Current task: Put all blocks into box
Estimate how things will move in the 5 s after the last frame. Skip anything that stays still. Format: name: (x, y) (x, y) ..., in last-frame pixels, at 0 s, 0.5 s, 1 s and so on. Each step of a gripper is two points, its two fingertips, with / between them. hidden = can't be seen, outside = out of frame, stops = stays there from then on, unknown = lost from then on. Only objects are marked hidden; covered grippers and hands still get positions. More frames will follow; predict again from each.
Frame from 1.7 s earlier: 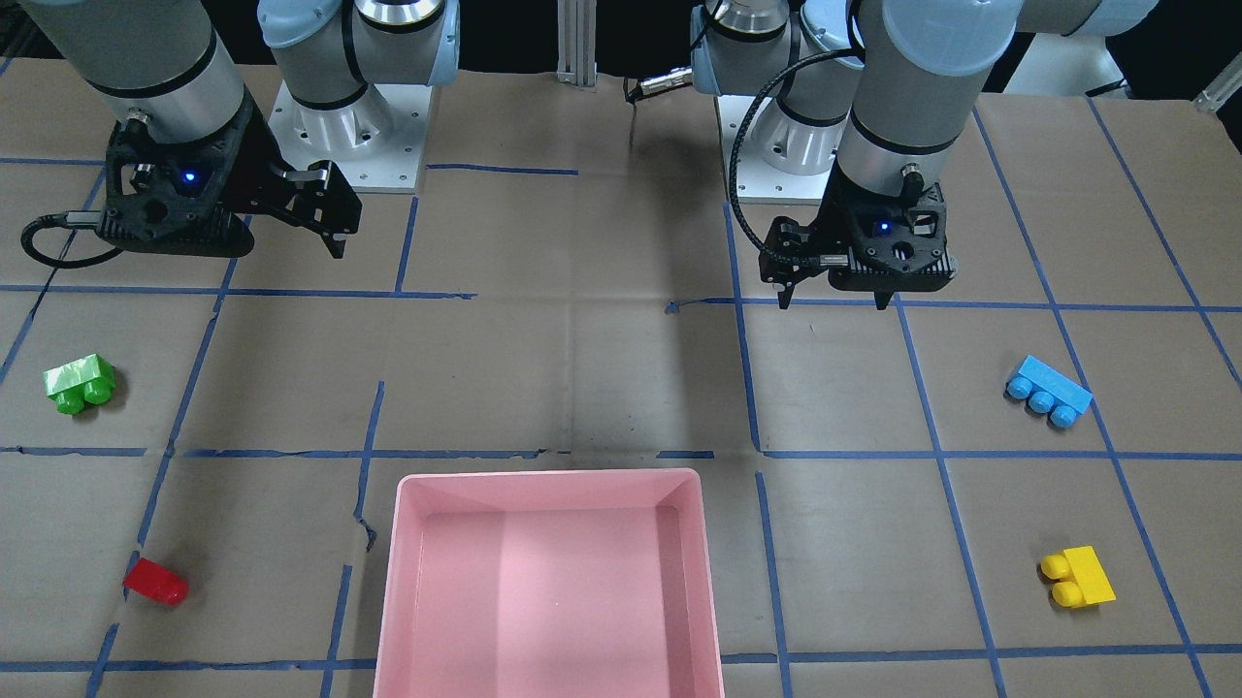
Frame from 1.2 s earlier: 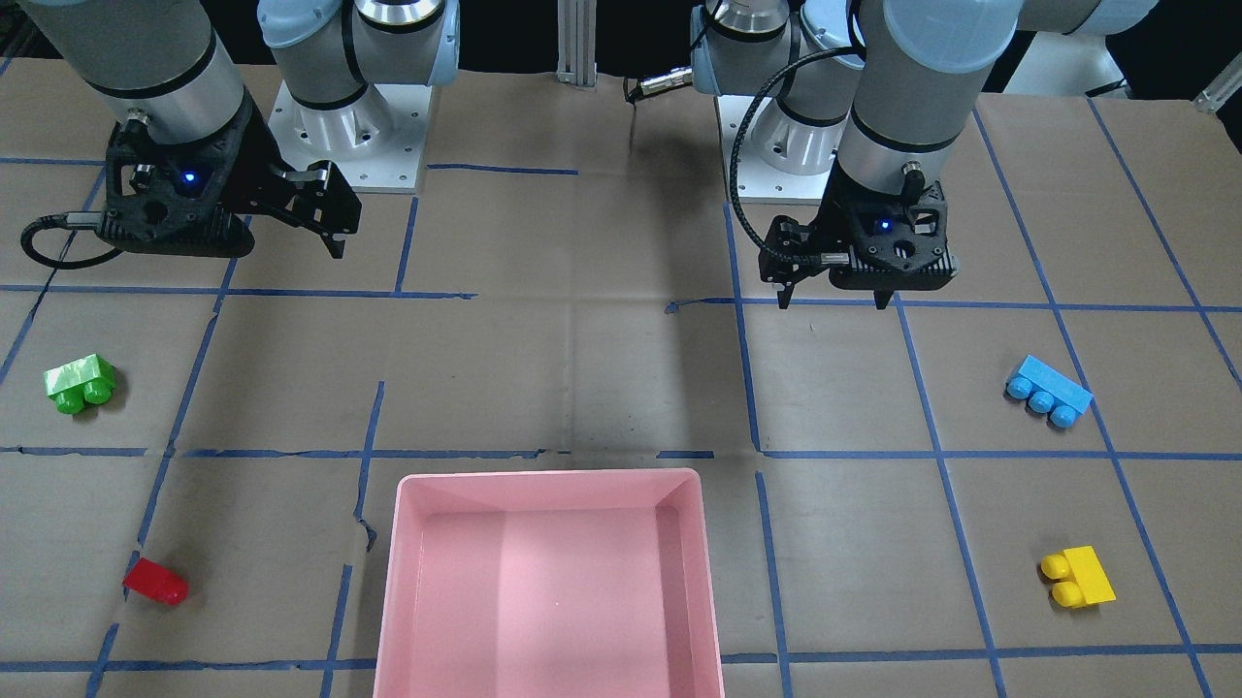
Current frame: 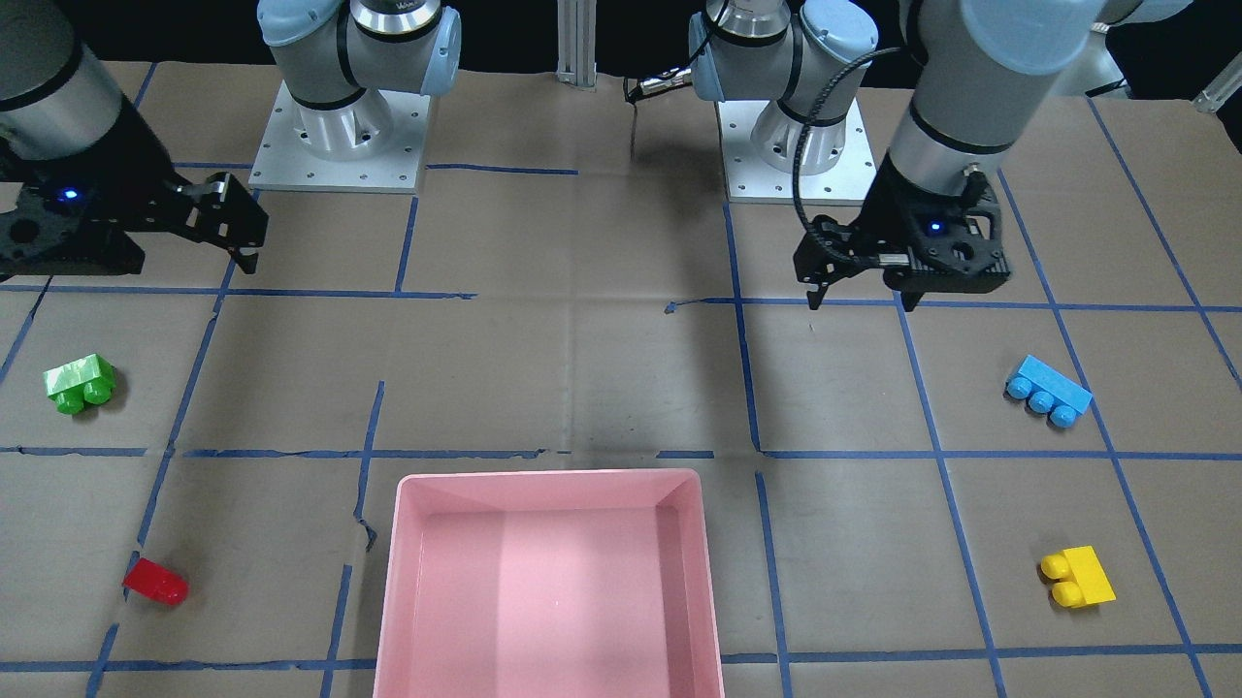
blue block: (1050, 390) (1050, 390) (1050, 390) (1050, 390) (1050, 390) (1050, 390) (1050, 390) (1037, 390) (999, 390) (902, 437) (777, 507)
green block: (81, 384) (81, 384) (81, 384) (81, 384) (81, 384) (81, 384) (81, 384) (81, 384) (81, 384) (62, 386) (32, 389)
robot's left gripper: (902, 308)/(817, 305) (1037, 337)/(955, 327) (1134, 370)/(1081, 387) (1117, 394)/(1097, 437) (1081, 387)/(1061, 432) (1079, 379)/(1055, 422) (1082, 389)/(1060, 428) (1073, 396)/(1056, 424) (1045, 390)/(1028, 420) (954, 434)/(948, 477) (808, 493)/(807, 548)
robot's right gripper: (249, 267)/(144, 267) (81, 258)/outside outside (1, 263)/outside (69, 301)/outside (96, 332)/(22, 354) (105, 351)/(31, 373) (105, 372)/(30, 394) (114, 377)/(41, 400) (108, 379)/(46, 399) (77, 397)/(17, 416)

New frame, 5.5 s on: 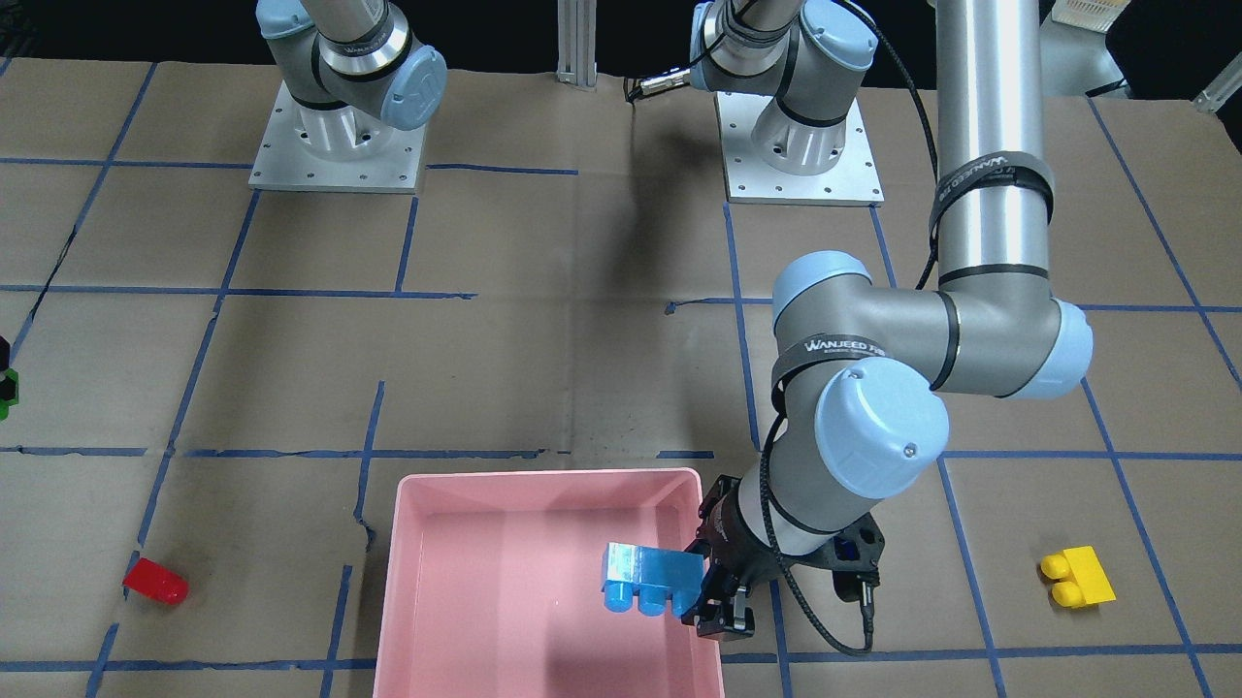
blue block: (652, 578) (629, 572) (613, 568) stops
green block: (2, 392) (101, 411) (206, 443) (324, 496) (442, 550) (502, 583) (534, 605) stops
robot's left gripper: (693, 557)/(692, 614) (652, 551)/(648, 604) (657, 550)/(650, 628) (769, 527)/(752, 599) (949, 492)/(903, 539) (1081, 489)/(1024, 515) (1145, 530)/(1078, 540) (1140, 553)/(1073, 560) (1135, 573)/(1071, 580) (1117, 576)/(1055, 582) (1102, 577)/(1042, 584)
robot's right gripper: (10, 395)/outside (91, 397)/(14, 407) (237, 441)/(165, 443) (321, 491)/(251, 488) (467, 556)/(400, 548) (526, 588)/(459, 580) (520, 595)/(434, 584) (381, 575)/(284, 563) (154, 537)/(49, 536) (132, 517)/(31, 548) (142, 543)/(56, 612)

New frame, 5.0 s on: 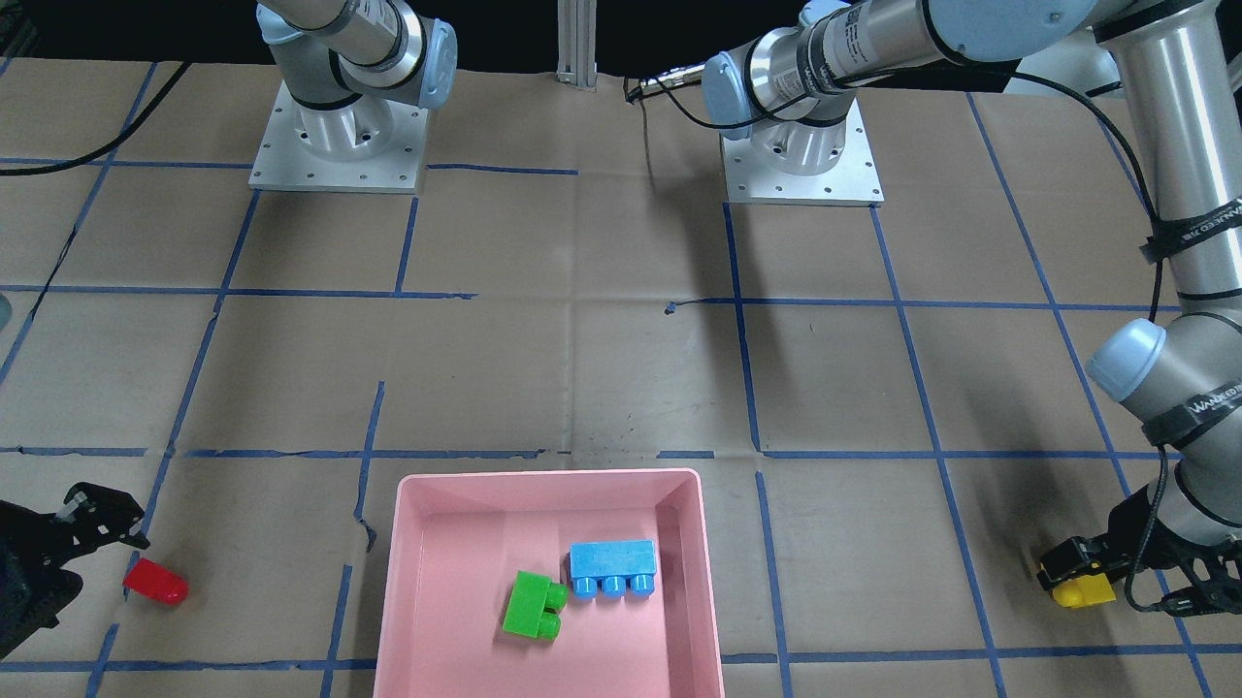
yellow block: (1077, 578) (1073, 563) (1033, 552) (976, 543) (840, 570) (703, 597) (567, 624) (538, 652) (518, 671) stops
red block: (155, 582) (155, 582) (155, 582) (155, 582) (124, 594) (92, 606) (60, 618) (129, 593) (236, 576) (419, 578) hidden
robot's left gripper: (1102, 577)/(1042, 584) (1080, 559)/(1038, 564) (1078, 530)/(1038, 541) (971, 523)/(939, 554) (759, 532)/(744, 584) (607, 593)/(597, 653) (561, 605)/(553, 665) (580, 612)/(564, 696) (750, 590)/(716, 656) (891, 514)/(820, 540) (906, 402)/(821, 402)
robot's right gripper: (142, 543)/(56, 612) (166, 566)/(96, 643) (202, 556)/(141, 627) (196, 555)/(136, 625) (169, 576)/(142, 606) (145, 591)/(118, 618) (86, 602)/(49, 628) (137, 571)/(97, 584) (254, 559)/(215, 563) (435, 567)/(400, 566) (513, 582)/(474, 579)

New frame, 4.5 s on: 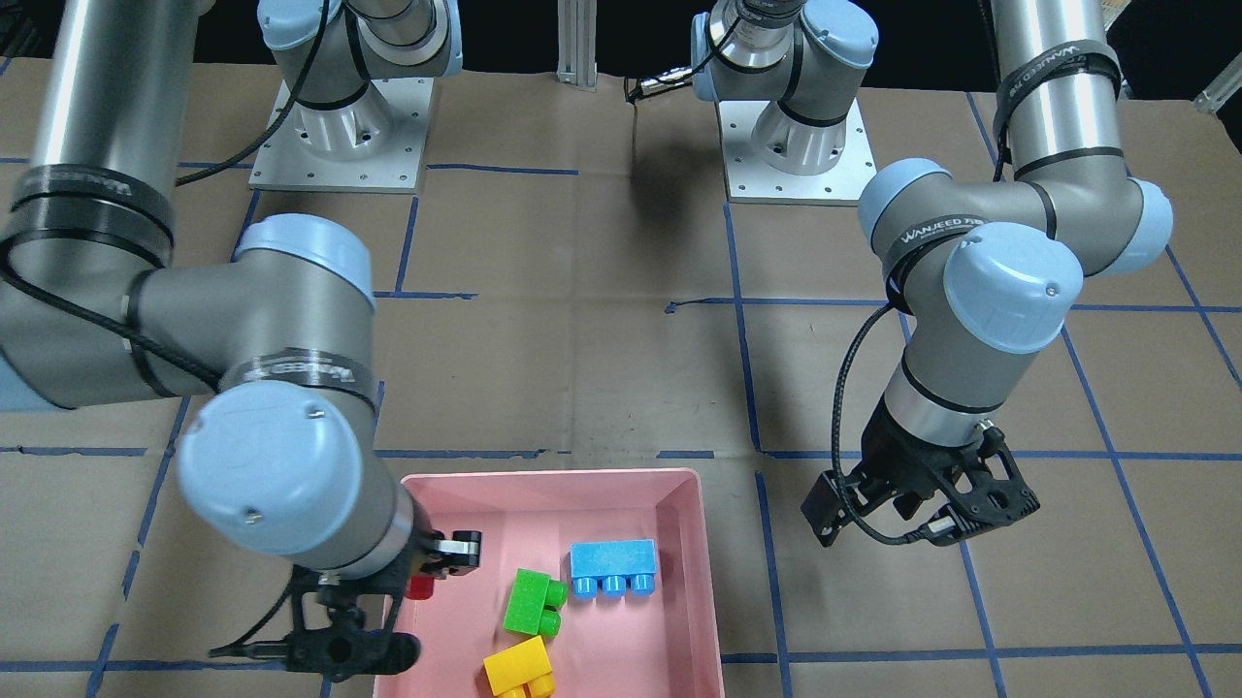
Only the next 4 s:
red block: (419, 578) hidden hidden hidden hidden (462, 539) stops
robot's left gripper: (891, 514)/(820, 540) (906, 402)/(821, 402) (871, 305)/(781, 295) (847, 264)/(755, 254) (825, 251)/(734, 244) (830, 224)/(737, 218) (827, 216)/(735, 212) (826, 228)/(734, 225) (833, 227)/(740, 223)
robot's right gripper: (435, 567)/(400, 566) (513, 582)/(474, 579) (529, 576)/(443, 569) (513, 551)/(425, 543) (530, 534)/(445, 526) (499, 601)/(404, 595) (427, 594)/(317, 593) (336, 462)/(221, 465) (344, 313)/(238, 315)

